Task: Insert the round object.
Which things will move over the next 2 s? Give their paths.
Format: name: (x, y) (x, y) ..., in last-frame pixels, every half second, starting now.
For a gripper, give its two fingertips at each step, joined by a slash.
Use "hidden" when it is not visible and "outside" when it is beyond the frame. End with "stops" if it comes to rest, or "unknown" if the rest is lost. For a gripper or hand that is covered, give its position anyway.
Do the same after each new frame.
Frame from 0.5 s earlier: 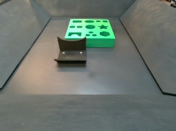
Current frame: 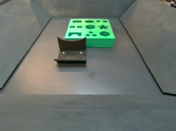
purple cylinder: hidden (93, 5) (92, 10) (91, 15) (90, 18)
robot gripper: outside (87, 2)/(99, 2) (86, 7)/(98, 7) (85, 12)/(97, 12) (84, 15)/(96, 15)

